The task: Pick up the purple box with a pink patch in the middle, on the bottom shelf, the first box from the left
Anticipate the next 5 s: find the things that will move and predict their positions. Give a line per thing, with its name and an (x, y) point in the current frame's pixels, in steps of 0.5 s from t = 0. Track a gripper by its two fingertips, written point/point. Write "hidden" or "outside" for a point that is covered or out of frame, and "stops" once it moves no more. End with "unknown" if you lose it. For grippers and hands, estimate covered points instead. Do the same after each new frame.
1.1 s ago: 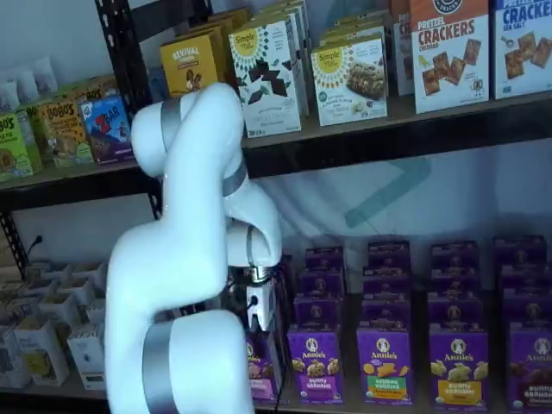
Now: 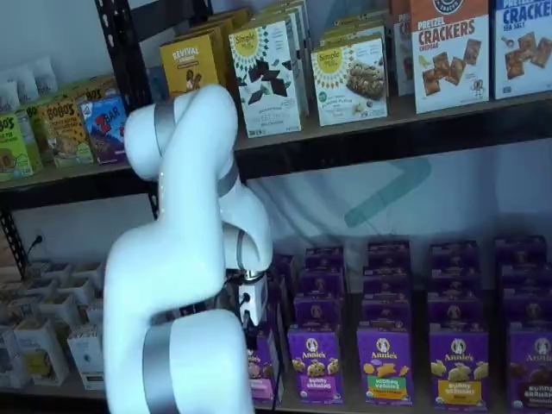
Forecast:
gripper: (253, 346)/(262, 319) (250, 347)/(260, 320) (250, 350)/(259, 323) (251, 354)/(260, 327) (254, 350)/(262, 324) (256, 346)/(264, 320) (256, 348)/(265, 322) (256, 353)/(265, 328) (254, 358)/(263, 333) (254, 357)/(262, 337) (254, 358)/(261, 337)

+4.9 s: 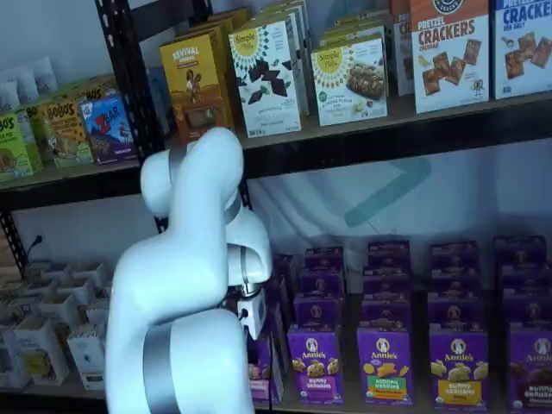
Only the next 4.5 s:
purple box with pink patch: (254, 365) (254, 365) (254, 365) (255, 367) (256, 370) (257, 372) (256, 376) (256, 377) (259, 374) (260, 372)
gripper: (254, 358)/(261, 338) (255, 356)/(261, 340) (256, 355)/(261, 342) (256, 355)/(261, 343) (258, 355)/(262, 343) (258, 355)/(262, 344) (254, 358)/(258, 346) (253, 359)/(257, 347) (256, 355)/(261, 343) (259, 346)/(263, 334)

